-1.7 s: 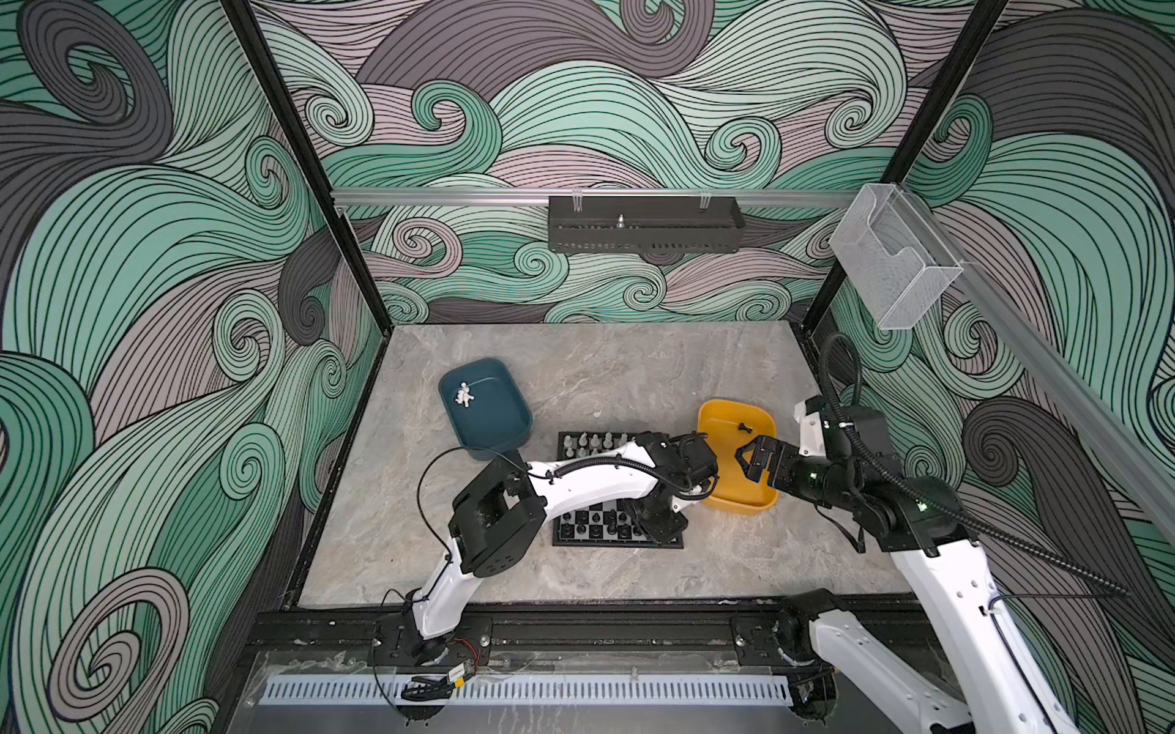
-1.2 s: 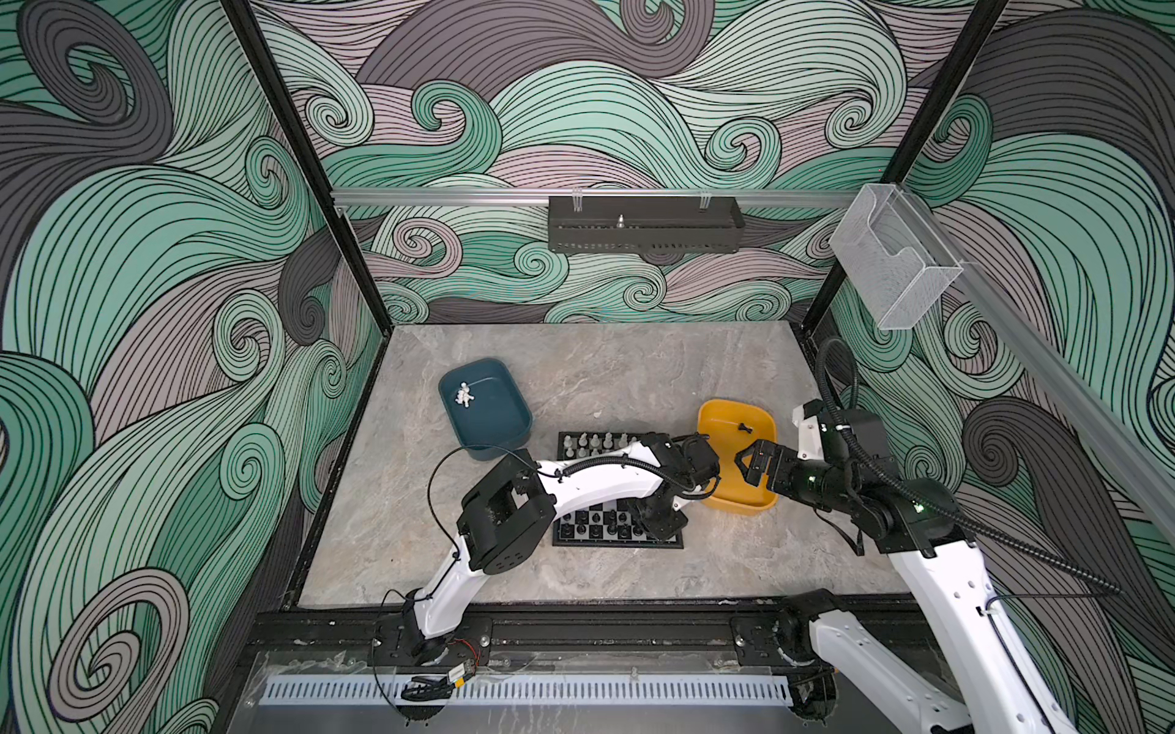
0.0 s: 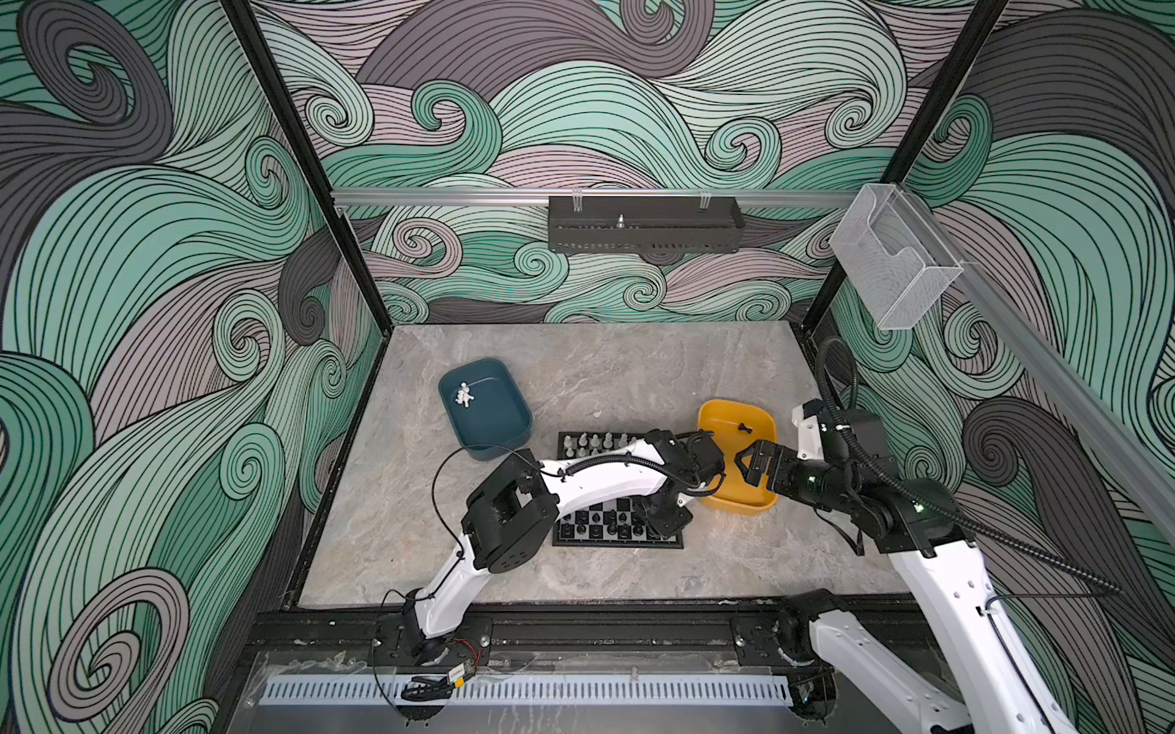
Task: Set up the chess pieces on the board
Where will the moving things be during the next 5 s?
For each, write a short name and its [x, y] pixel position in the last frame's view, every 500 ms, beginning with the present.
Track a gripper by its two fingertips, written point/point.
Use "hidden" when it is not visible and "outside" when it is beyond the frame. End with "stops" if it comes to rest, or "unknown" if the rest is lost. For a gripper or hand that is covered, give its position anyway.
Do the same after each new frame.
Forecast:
robot's left gripper: [652, 522]/[662, 533] [636, 424]/[674, 449] [556, 455]/[595, 476] [559, 453]/[596, 475] stops
robot's right gripper: [738, 458]/[785, 476] [740, 449]/[789, 465] [724, 428]/[759, 431] [718, 423]/[755, 430] [710, 419]/[741, 429] [730, 414]/[757, 423] [719, 414]/[748, 425] [728, 422]/[746, 430] [722, 407]/[744, 417] [717, 406]/[736, 414] [711, 407]/[722, 411]

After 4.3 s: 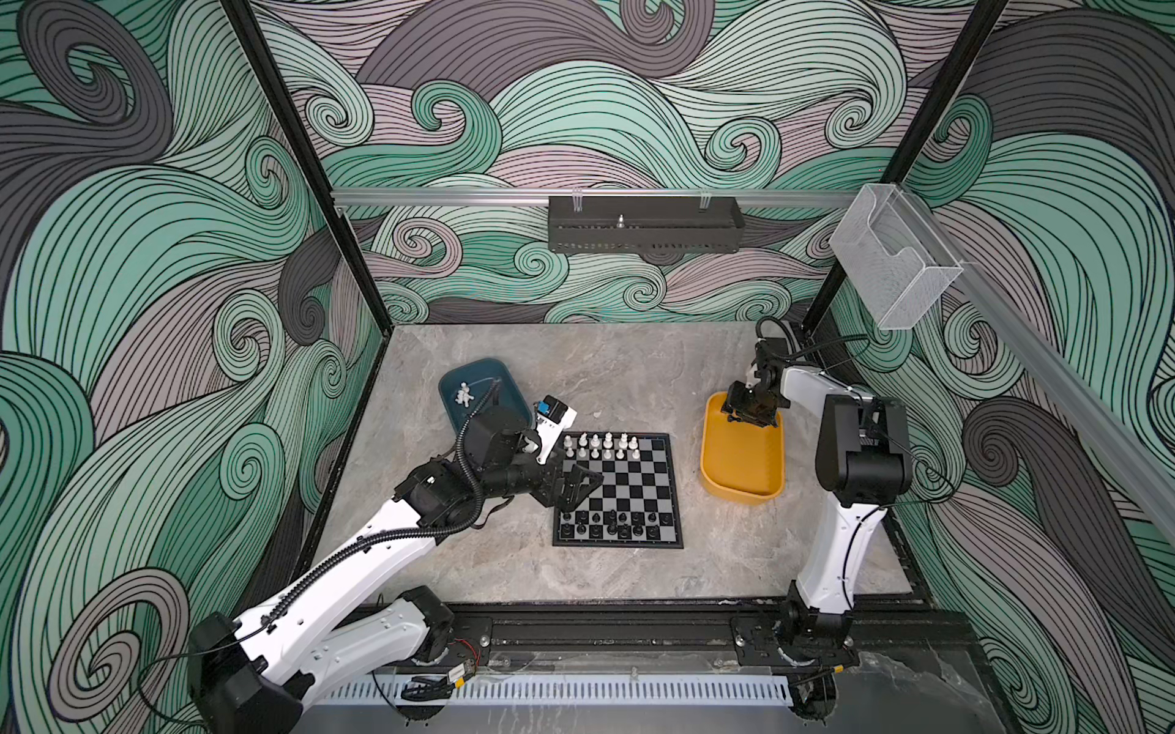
black chess piece: hidden hidden hidden hidden hidden [731, 437] [729, 439] [724, 446] [725, 457] stops
robot's right gripper: [723, 409]/[742, 418] [710, 406]/[725, 411] [715, 419]/[726, 422] [733, 448]/[744, 454] [733, 431]/[742, 441] [726, 423]/[749, 447] [727, 428]/[751, 436] [715, 438]/[735, 442] [707, 450]/[734, 457] [729, 467]/[749, 476] [735, 487]/[761, 500]

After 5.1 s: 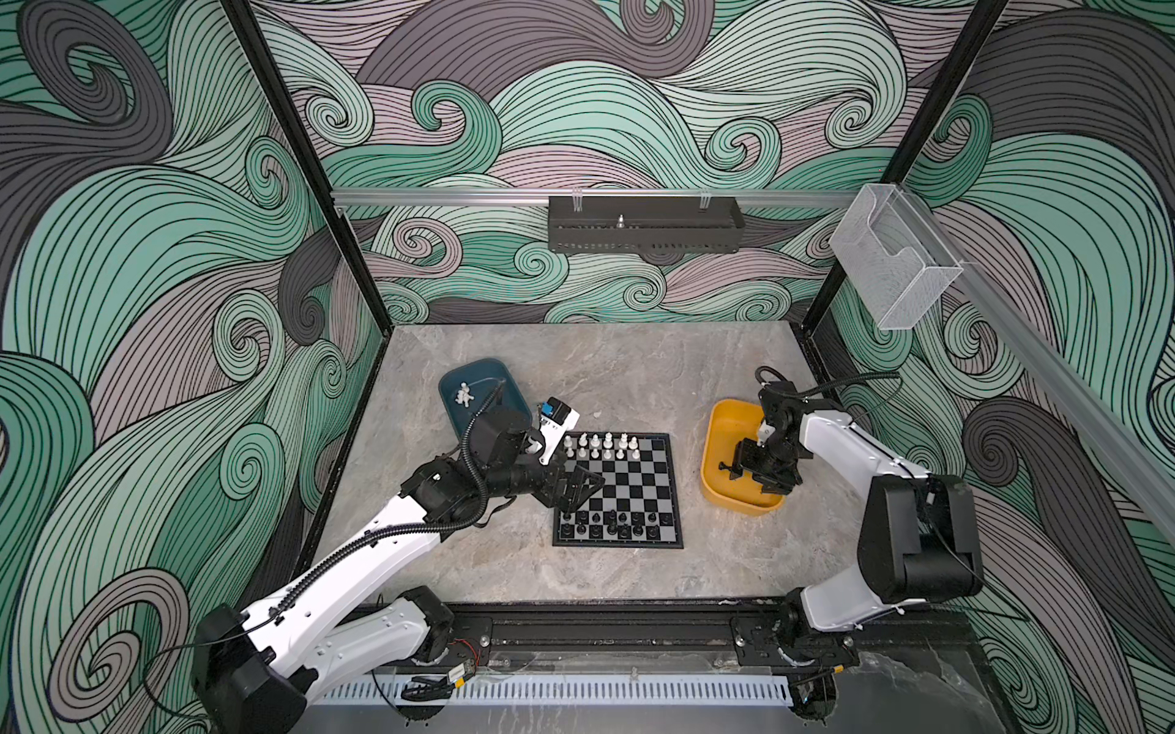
black chess piece: [725, 466] [724, 470] [721, 462] [718, 454] [718, 452] [715, 450] [719, 442] [717, 434] [701, 432] stops
robot's left gripper: [568, 458]/[603, 482] [567, 458]/[602, 481] [567, 458]/[602, 481] [567, 458]/[602, 481] [567, 458]/[602, 481] [567, 458]/[602, 481] [581, 453]/[614, 469] [665, 436]/[689, 454] [690, 428]/[706, 441] stops
robot's right gripper: [731, 477]/[761, 490] [722, 475]/[750, 477] [721, 464]/[750, 464] [714, 453]/[737, 456] [711, 449]/[727, 452] [711, 446]/[719, 448] [735, 440]/[740, 444] [706, 432]/[707, 439] [698, 424]/[698, 432] stops

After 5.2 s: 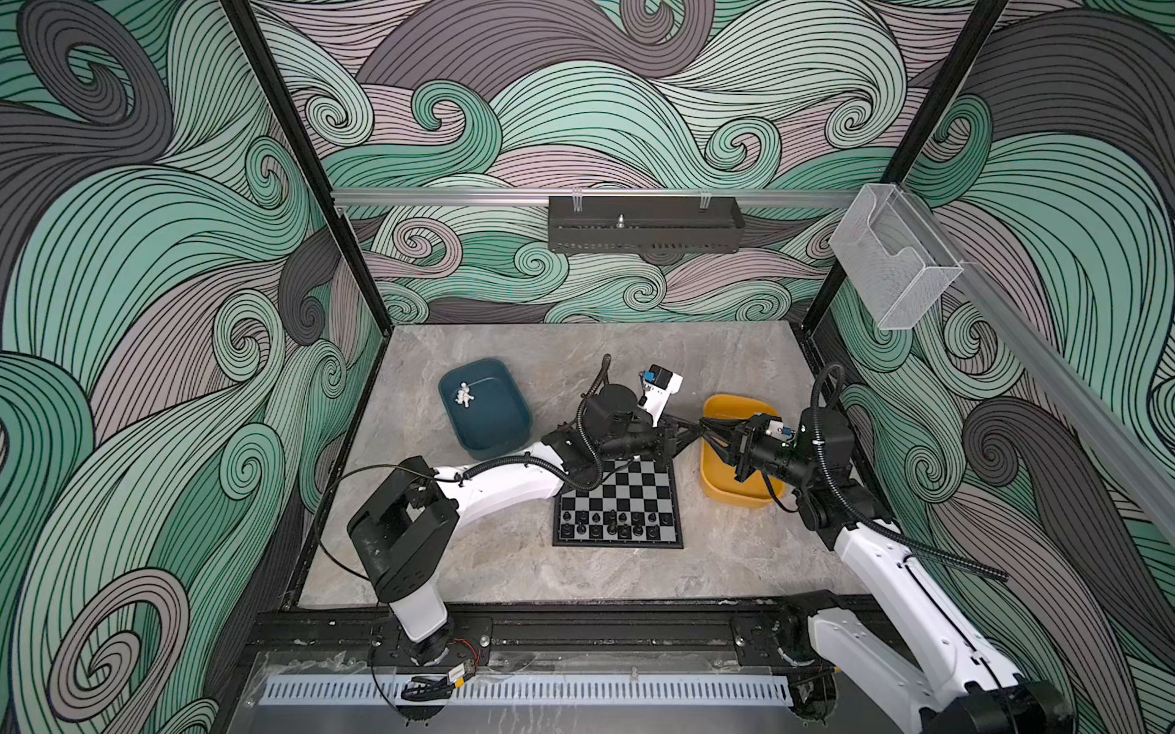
black chess piece: [698, 429] [699, 426] [674, 442] hidden hidden hidden hidden hidden [666, 532] stops
robot's left gripper: [698, 429]/[703, 432] [701, 426]/[704, 426] [671, 443]/[674, 445] [676, 522]/[679, 526] [669, 534]/[672, 538] [667, 535]/[670, 539] [666, 531]/[669, 536] [665, 529]/[672, 539] [671, 503]/[685, 520] [514, 411]/[565, 426] [493, 384]/[502, 379]
robot's right gripper: [700, 421]/[698, 428] [703, 417]/[701, 426] [722, 401]/[741, 431] [747, 457]/[794, 480] [752, 473]/[801, 495] [751, 473]/[799, 495] [748, 473]/[796, 494] [747, 473]/[795, 494] [747, 473]/[794, 494] [724, 436]/[764, 458] [632, 407]/[672, 417]

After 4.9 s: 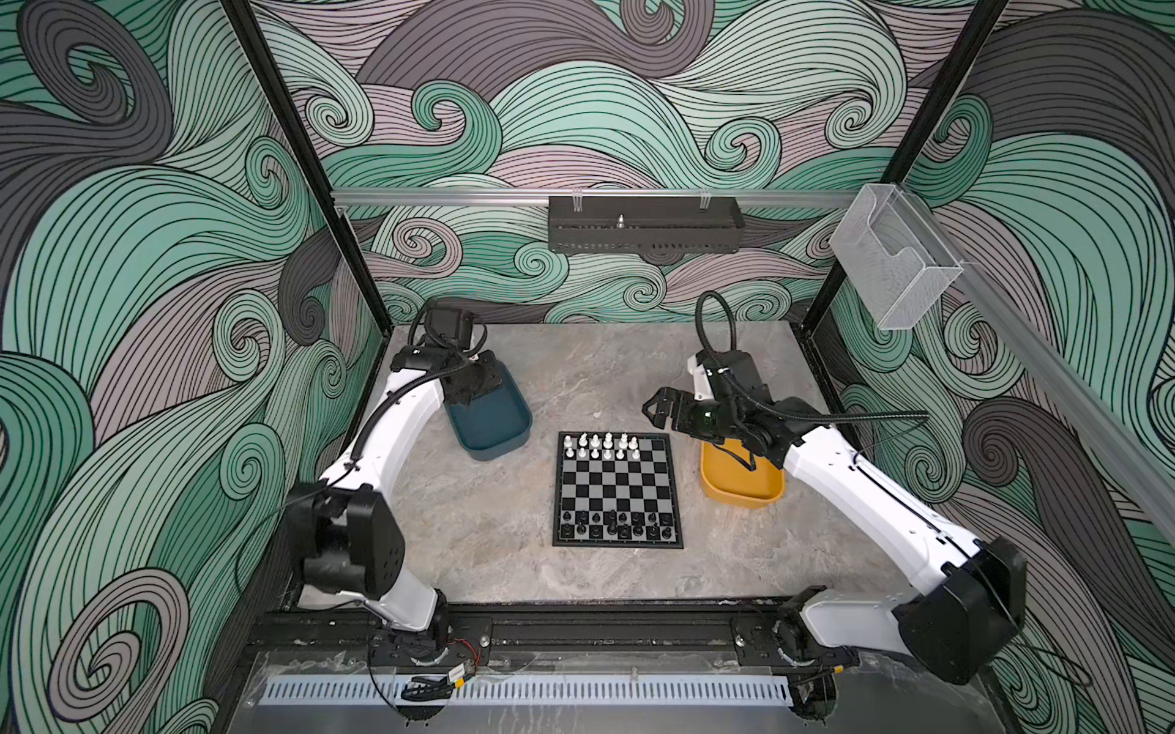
teal tray: [485, 407] [485, 407] [488, 412] [497, 435] [503, 459] stops
white chess piece: hidden [464, 398] hidden hidden hidden hidden [485, 439] stops
robot's left gripper: [487, 385]/[502, 378] [507, 402]/[511, 400] [520, 440]/[526, 437] [523, 480]/[529, 477] [505, 479]/[524, 473] [480, 429]/[499, 423] [485, 425]/[499, 421] [485, 425]/[496, 422] [485, 426]/[495, 424] [487, 426]/[491, 425] [488, 416]/[492, 415]
robot's right gripper: [645, 408]/[685, 420] [616, 409]/[657, 413] [622, 410]/[663, 413] [636, 418]/[678, 421] [650, 425]/[692, 428] [655, 435]/[697, 435] [657, 436]/[699, 438] [659, 436]/[700, 439] [661, 435]/[701, 439] stops

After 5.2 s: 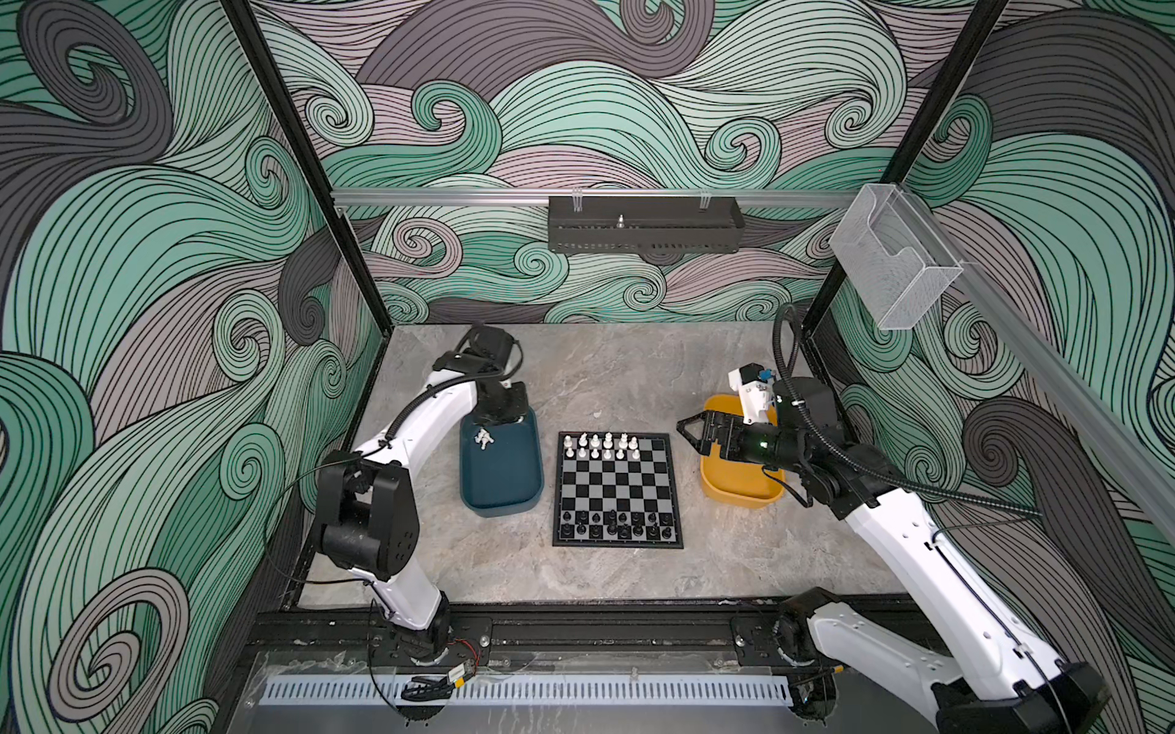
robot's left gripper: [516, 418]/[520, 417] [643, 425]/[647, 427] [660, 437]/[663, 439] [655, 444]/[660, 446] [658, 440]/[664, 444] [653, 427]/[674, 437] [538, 376]/[586, 382] [475, 448]/[495, 444] [479, 445]/[493, 442] stops
robot's right gripper: [679, 425]/[715, 432] [718, 443]/[758, 456] [718, 450]/[758, 462] [718, 450]/[758, 462] [717, 450]/[758, 462] [718, 450]/[758, 462] [694, 441]/[732, 449] [632, 456]/[666, 455] [623, 456]/[657, 454] stops

